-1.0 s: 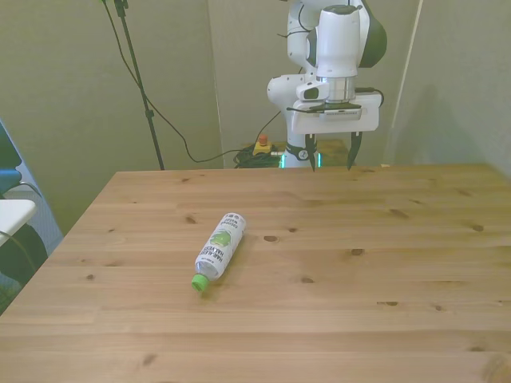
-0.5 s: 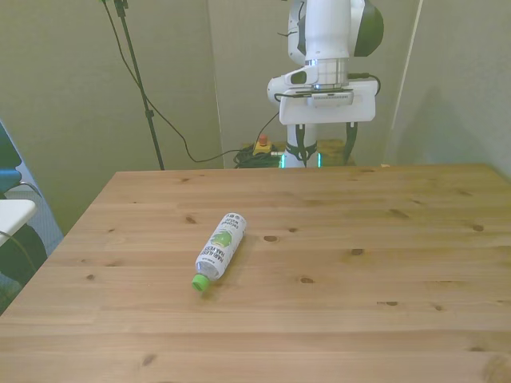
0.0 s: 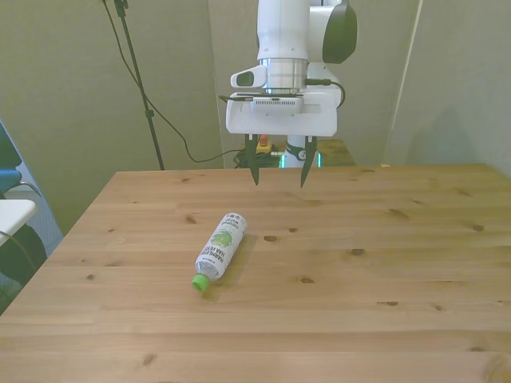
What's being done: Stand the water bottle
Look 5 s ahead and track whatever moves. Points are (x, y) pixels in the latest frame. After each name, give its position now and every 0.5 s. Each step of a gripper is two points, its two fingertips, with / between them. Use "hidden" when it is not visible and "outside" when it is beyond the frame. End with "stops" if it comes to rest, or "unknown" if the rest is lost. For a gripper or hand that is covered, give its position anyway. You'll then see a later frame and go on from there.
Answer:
white plastic bottle with green cap: (220, 248) (220, 248) (220, 248) (220, 248) (220, 248) (220, 248) (222, 249) (226, 251) (259, 255) (254, 253) (277, 260)
gripper: (260, 181)/(301, 183) (224, 201)/(265, 206) (185, 237)/(224, 248) (183, 265)/(220, 278) (186, 279)/(224, 293) (188, 279)/(224, 292) (196, 280)/(216, 288) (204, 279)/(215, 283) (232, 247)/(246, 250) (233, 221)/(247, 225) (263, 222)/(279, 225)

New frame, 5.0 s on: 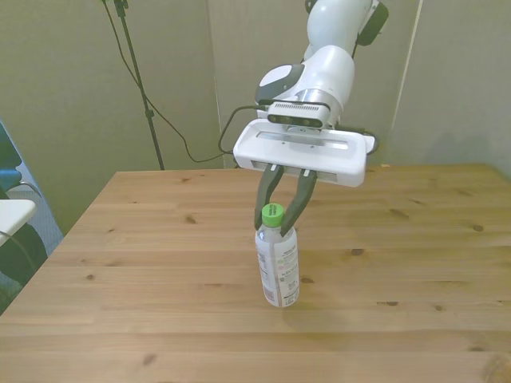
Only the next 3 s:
white plastic bottle with green cap: (277, 260) (287, 279) stops
gripper: (263, 222)/(279, 225) (281, 245)/(295, 250) (281, 245)/(295, 250) (272, 242)/(297, 250) (269, 202)/(317, 212) (273, 192)/(321, 197) (279, 182)/(322, 182)

